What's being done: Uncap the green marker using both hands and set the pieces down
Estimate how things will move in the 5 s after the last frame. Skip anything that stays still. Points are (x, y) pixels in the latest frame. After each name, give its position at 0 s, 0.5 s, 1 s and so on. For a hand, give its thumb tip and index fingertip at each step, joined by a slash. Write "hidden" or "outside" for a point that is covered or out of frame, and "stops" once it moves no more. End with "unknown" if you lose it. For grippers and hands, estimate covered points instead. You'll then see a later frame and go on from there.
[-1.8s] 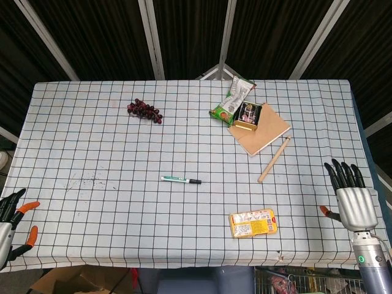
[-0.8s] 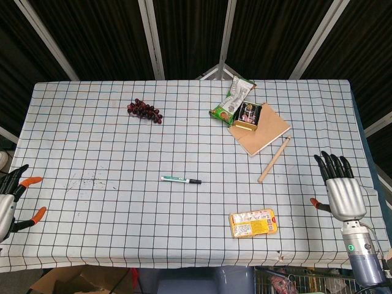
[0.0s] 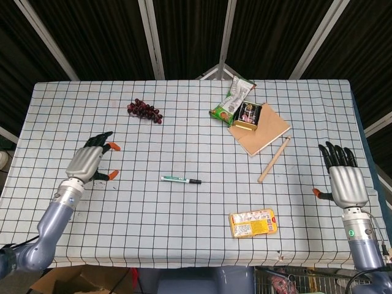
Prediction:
green and white marker body: (178, 179) (178, 179) (178, 179) (178, 179) (178, 179) (178, 179) (178, 180) (176, 177) (172, 171) (167, 160) (175, 155)
black marker cap: (195, 182) (195, 182) (195, 182) (195, 182) (195, 182) (195, 182) (196, 181) (194, 177) (190, 171) (187, 159) (195, 154)
left robot hand: (117, 171)/(119, 149) (148, 177)/(149, 160) (162, 181)/(162, 167) (170, 183)/(170, 169) (172, 184)/(172, 173) (173, 184)/(174, 175) (176, 183)/(177, 177) (174, 180)/(174, 173) (169, 174)/(169, 168) (164, 164)/(164, 157) (171, 158)/(171, 152)
right robot hand: (314, 190)/(320, 145) (313, 189)/(318, 145) (312, 190)/(318, 147) (314, 191)/(320, 148) (315, 191)/(323, 149) (316, 192)/(324, 150) (317, 192)/(325, 150) (316, 191)/(322, 149) (310, 187)/(316, 145) (286, 178)/(291, 136) (249, 172)/(252, 132)

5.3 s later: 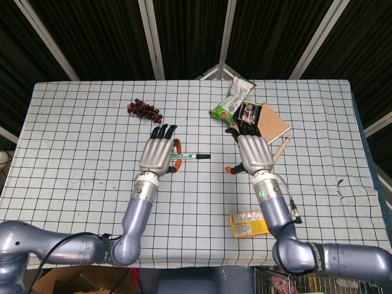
left robot hand: (179, 160)/(179, 153) (184, 161)/(183, 154) stops
right robot hand: (226, 168)/(227, 131) (208, 168)/(208, 140) (211, 164)/(213, 145) (210, 163)/(212, 150) (209, 162)/(211, 151) (209, 162)/(211, 153) (209, 161)/(211, 156) (210, 164)/(210, 153) (210, 162)/(211, 153) (211, 162)/(212, 156) (212, 162)/(213, 156)

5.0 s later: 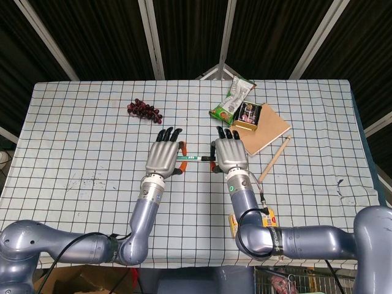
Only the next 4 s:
green and white marker body: (188, 159) (187, 159) (186, 159) (185, 159) (176, 161) (171, 164) (170, 166) stops
black marker cap: (208, 159) (208, 159) (208, 159) (210, 160) (218, 161) (218, 167) (218, 178) (222, 190) (223, 193)
left robot hand: (185, 162)/(185, 156) (184, 162)/(184, 156) (183, 162)/(183, 156) (182, 162)/(182, 156) (172, 165)/(172, 158) (166, 166)/(167, 156) (148, 167)/(149, 150) (118, 168)/(118, 142) (74, 187)/(70, 157)
right robot hand: (212, 162)/(213, 156) (210, 162)/(211, 156) (213, 162)/(213, 156) (215, 163)/(215, 157) (222, 164)/(223, 158) (222, 172)/(222, 158) (234, 168)/(237, 143) (259, 154)/(267, 118) (293, 167)/(299, 128)

